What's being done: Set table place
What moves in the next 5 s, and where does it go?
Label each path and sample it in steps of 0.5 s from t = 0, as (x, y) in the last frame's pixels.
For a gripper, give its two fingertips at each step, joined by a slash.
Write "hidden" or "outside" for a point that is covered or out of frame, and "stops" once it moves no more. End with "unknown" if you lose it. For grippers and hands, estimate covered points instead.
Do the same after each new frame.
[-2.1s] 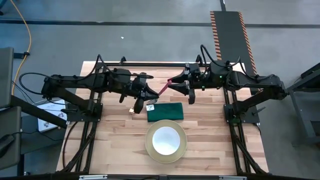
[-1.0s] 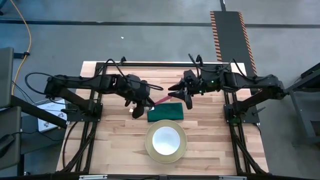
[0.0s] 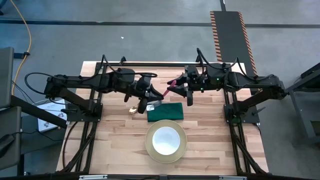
fork with pink handle: (165, 94) (167, 90) (168, 88) (171, 87) (174, 86) (179, 84) (190, 86) (197, 94) (196, 104) (197, 118) (204, 131)
robot's left gripper: (164, 97)/(164, 98) (166, 94)/(166, 95) (166, 93)/(166, 94) (165, 95)/(164, 98) (160, 95)/(160, 99) (157, 97)/(157, 100) (154, 94)/(154, 98) (154, 94)/(154, 98) (153, 96)/(153, 100) (152, 101)/(152, 105) (152, 101)/(152, 105)
robot's right gripper: (167, 88)/(167, 84) (167, 85)/(167, 82) (167, 83)/(167, 81) (167, 83)/(167, 81) (168, 83)/(169, 81) (177, 79)/(178, 78) (189, 82)/(190, 81) (200, 90)/(201, 88) (199, 101)/(200, 100) (195, 115)/(196, 113) (203, 126)/(204, 125)

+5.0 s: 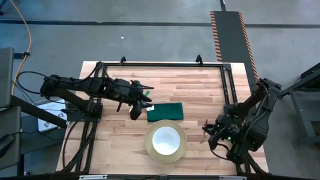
fork with pink handle: (205, 132) (205, 142) (208, 144) (206, 149) (199, 148) (202, 139) (205, 130) (208, 121) (206, 120) (202, 116) (198, 115)
robot's left gripper: (152, 101)/(152, 105) (152, 101)/(152, 105) (150, 104)/(150, 108) (149, 106)/(149, 109) (145, 109)/(145, 113) (141, 110)/(141, 114) stops
robot's right gripper: (203, 127)/(204, 126) (202, 136)/(203, 135) (205, 139)/(206, 138) (202, 145)/(203, 144) (194, 144)/(195, 143) (192, 136)/(194, 135) (194, 130)/(195, 130) (205, 113)/(207, 112) (202, 116)/(203, 115) (201, 111)/(202, 111) (198, 108)/(200, 108)

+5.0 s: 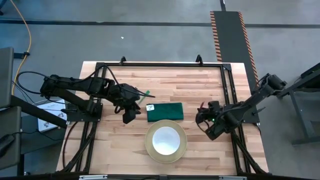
fork with pink handle: (198, 114) (195, 119) (194, 121) (195, 123) (195, 129) (194, 135) stops
robot's right gripper: (198, 108)/(199, 108) (194, 114)/(195, 113) (194, 115)/(195, 115) (195, 118)/(196, 118) (194, 123)/(197, 121) (194, 124)/(197, 122) (191, 129)/(193, 128) (193, 135)/(195, 134) (193, 135)/(195, 134) (191, 132)/(193, 131) (190, 134)/(192, 132)

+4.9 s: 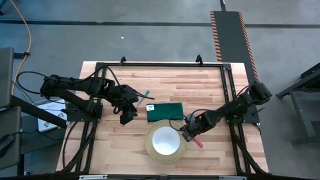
fork with pink handle: (193, 136) (192, 136) (193, 134) (193, 135) (193, 136) (193, 136) (194, 141) stops
robot's right gripper: (190, 133)/(192, 132) (190, 136)/(191, 135) (192, 135)/(193, 134) (191, 136)/(193, 134) (193, 138)/(195, 137) (193, 138)/(194, 138) (194, 144)/(195, 144) stops

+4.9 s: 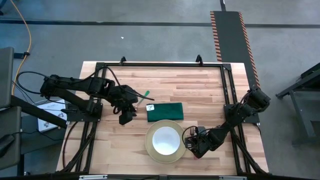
robot's left gripper: (136, 112)/(136, 116) (136, 112)/(136, 116) (135, 112)/(135, 116) (135, 112)/(135, 115) (133, 108)/(135, 111) (130, 101)/(132, 104) (129, 109)/(132, 111) (131, 113)/(134, 114) (127, 104)/(130, 105) (130, 101)/(133, 102) (134, 103)/(137, 104)
robot's right gripper: (193, 145)/(195, 145) (192, 144)/(195, 144) (194, 144)/(197, 144) (189, 121)/(190, 121) (185, 108)/(185, 106) (178, 107)/(178, 105) (178, 108)/(178, 106) (177, 109)/(177, 107) stops

